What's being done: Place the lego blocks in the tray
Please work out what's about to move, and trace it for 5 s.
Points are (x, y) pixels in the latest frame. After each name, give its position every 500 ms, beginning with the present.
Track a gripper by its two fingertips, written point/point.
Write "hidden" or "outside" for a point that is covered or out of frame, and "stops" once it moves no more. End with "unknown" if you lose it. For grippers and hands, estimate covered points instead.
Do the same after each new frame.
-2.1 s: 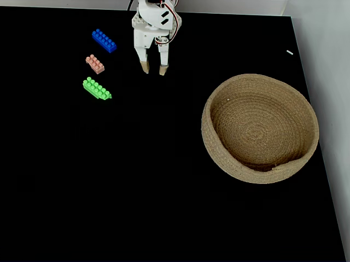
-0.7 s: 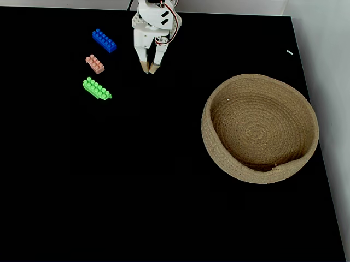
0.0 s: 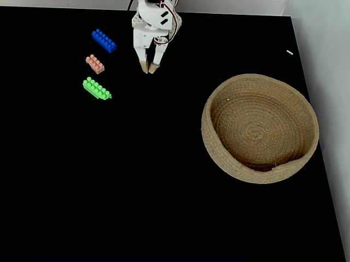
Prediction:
green lego block: (97, 88) (97, 88) (97, 88) (97, 88) (98, 88) (100, 87) (111, 87) (158, 95) (205, 103) (244, 111) (250, 121)
white robot gripper: (147, 73)/(151, 73) (126, 75)/(144, 83) (104, 66)/(106, 82) (95, 67)/(84, 87) (95, 70)/(82, 91) (99, 75)/(88, 92) (110, 81)/(104, 94) (154, 91)/(157, 101) (198, 102)/(211, 108) (222, 107)/(240, 111) (165, 88)/(176, 98)

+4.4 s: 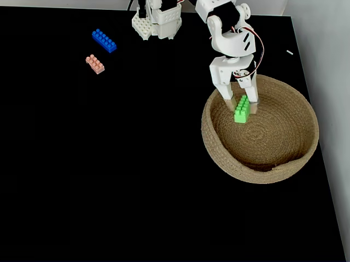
green lego block: (242, 109) (249, 119) (255, 128) (259, 134) stops
white robot gripper: (234, 111)/(253, 114) (177, 92)/(189, 101) (120, 73)/(124, 88) (86, 60)/(83, 79) (86, 55)/(77, 73) (85, 51)/(72, 68) (93, 51)/(81, 67) (96, 54)/(84, 70) (99, 57)/(88, 72) (101, 60)/(92, 72) (102, 60)/(95, 73)

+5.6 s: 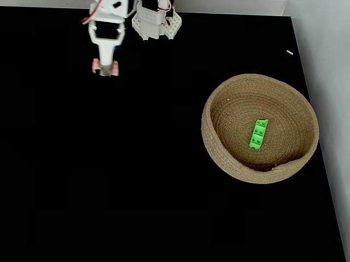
pink lego block: (105, 67) (209, 101) (246, 128) (246, 147) stops
white robot gripper: (104, 61)/(106, 75) (204, 96)/(222, 103) (231, 111)/(259, 113) (175, 102)/(200, 111) (104, 70)/(109, 89) (87, 38)/(73, 56) (97, 32)/(82, 47) (105, 36)/(92, 51) (104, 39)/(95, 49) (102, 40)/(97, 44) (102, 41)/(90, 52)

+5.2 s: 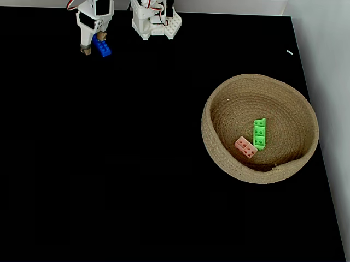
blue lego block: (101, 45) (104, 42) (104, 41) (105, 41) (105, 41) (104, 42) (98, 39) (125, 54) (177, 83) (218, 111) (223, 122)
white robot gripper: (102, 41)/(87, 55) (105, 36)/(90, 51) (107, 32)/(92, 47) (110, 36)/(95, 50) (112, 39)/(97, 54) (113, 40)/(102, 51) (108, 36)/(99, 48) (127, 48)/(130, 62) (174, 78)/(186, 89) (219, 107)/(240, 112) (226, 114)/(251, 118)

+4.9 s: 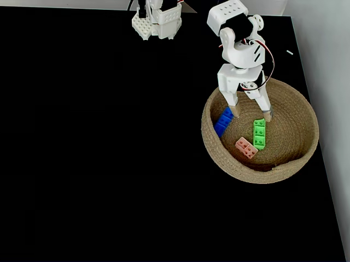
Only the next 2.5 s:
white robot gripper: (237, 117)/(269, 121) (179, 103)/(182, 106) (167, 90)/(171, 91) (160, 79)/(164, 79) (159, 74)/(164, 73) (157, 74)/(162, 73)

